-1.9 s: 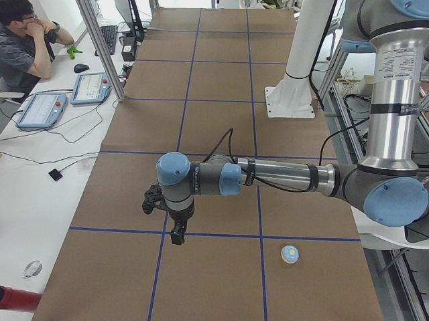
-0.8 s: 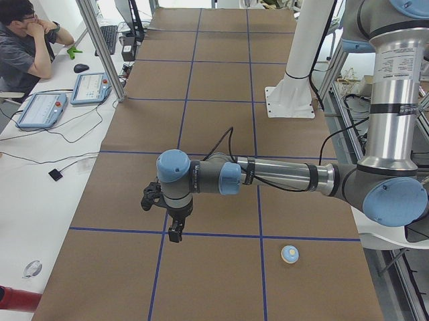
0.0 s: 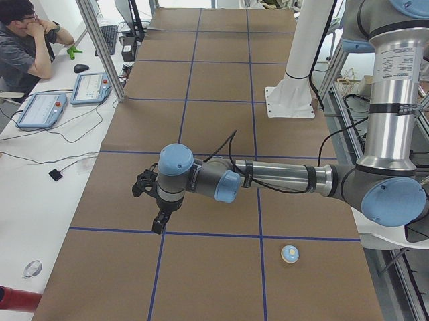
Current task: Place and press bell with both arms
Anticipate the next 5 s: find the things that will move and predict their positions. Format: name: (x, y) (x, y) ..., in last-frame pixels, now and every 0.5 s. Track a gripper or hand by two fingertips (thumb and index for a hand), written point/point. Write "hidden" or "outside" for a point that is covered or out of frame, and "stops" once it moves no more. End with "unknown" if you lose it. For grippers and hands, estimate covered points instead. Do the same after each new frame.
robot's left gripper: (161, 230)/(173, 209) (151, 231)/(164, 209) (153, 235)/(164, 213) (169, 246)/(179, 223) (203, 259)/(209, 235) (238, 269)/(239, 244) (253, 265)/(255, 242) (276, 265)/(278, 241) (282, 257)/(283, 234) (286, 262)/(287, 240) (289, 264)/(289, 242)
robot's right gripper: (210, 1)/outside (209, 1)/outside (209, 1)/outside (210, 2)/outside (211, 3)/outside (213, 5)/outside (215, 6)/(212, 0) (216, 8)/(213, 2) (218, 9)/(215, 3) stops

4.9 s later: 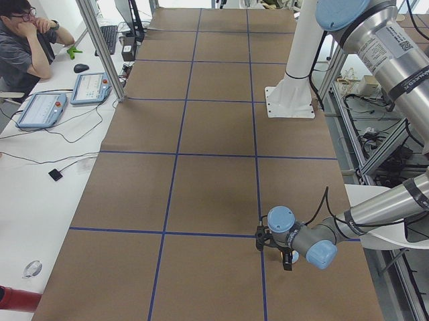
small blue bell: (290, 254) (290, 254) (290, 254) (290, 254) (290, 254) (290, 254) (289, 252) (289, 249) (279, 241) (265, 231) (245, 221)
robot's left gripper: (289, 265)/(289, 243) (290, 264)/(290, 242) (293, 265)/(293, 243) (292, 265)/(293, 243) (291, 265)/(292, 244) (292, 266)/(293, 246) (292, 263)/(293, 246) (292, 259)/(293, 243) (296, 245)/(297, 230) (280, 239)/(281, 224) (248, 229)/(251, 214)

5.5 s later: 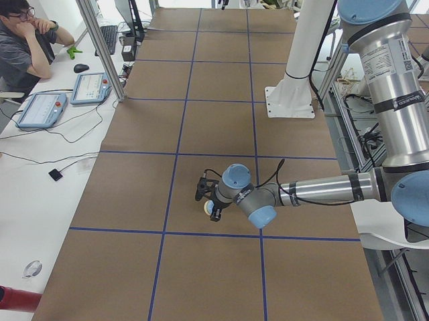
small blue bell: (211, 208) (185, 197) (164, 184) (149, 168) (151, 148) (170, 123) (185, 108) (197, 101) (208, 96) (209, 98) (210, 99)
hand on the left: (18, 25)/(27, 21) (16, 25)/(25, 23) (16, 25)/(25, 23) (16, 25)/(25, 23) (16, 25)/(26, 23) (16, 25)/(26, 22) (16, 25)/(26, 22) (16, 25)/(26, 22) (22, 30)/(32, 26) (58, 53)/(65, 50) (84, 70)/(89, 67)
robot's left gripper: (213, 217)/(217, 203) (186, 207)/(190, 193) (162, 192)/(167, 178) (148, 179)/(153, 167) (151, 155)/(156, 145) (170, 128)/(174, 120) (190, 110)/(194, 103) (206, 103)/(209, 97) (208, 102)/(211, 95) stops

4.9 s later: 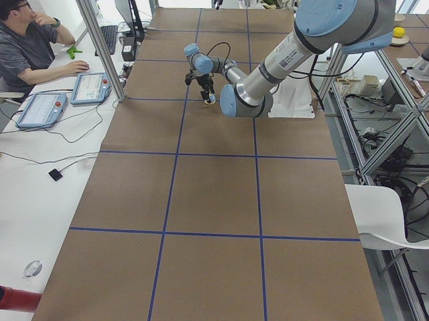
robot's left gripper: (210, 104)/(214, 94) (206, 97)/(209, 88) (190, 96)/(195, 85) (183, 120)/(191, 108) (173, 157)/(184, 143) (173, 205)/(184, 186) (194, 254)/(201, 229) (211, 254)/(216, 228) stops
robot's right gripper: (217, 10)/(215, 5) (216, 10)/(214, 5) (207, 12)/(206, 9) (194, 18)/(195, 15) (197, 36)/(199, 32) (205, 55)/(207, 50) (215, 61)/(218, 55) (221, 73)/(223, 65) (215, 85)/(215, 76) (210, 92)/(210, 86) (209, 91)/(209, 91)

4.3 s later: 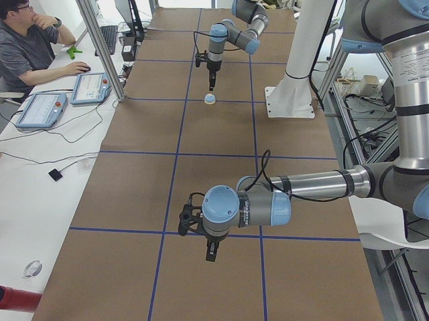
robot's right gripper: (211, 91)/(211, 82) (209, 91)/(209, 89) (208, 93)/(208, 93) (208, 94)/(208, 94) (209, 95)/(209, 95) (210, 96)/(210, 96) (210, 93)/(210, 93) (200, 87)/(201, 82) (193, 67)/(192, 59) (196, 44)/(193, 36) (207, 25)/(204, 19)

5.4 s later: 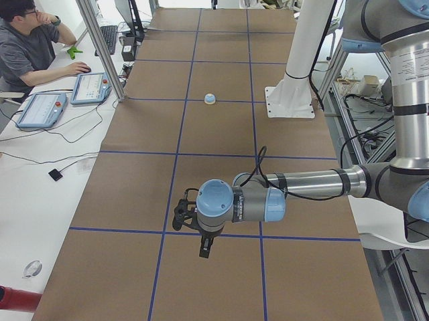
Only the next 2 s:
robot's right gripper: (214, 11)/(212, 5) (217, 4)/outside stops

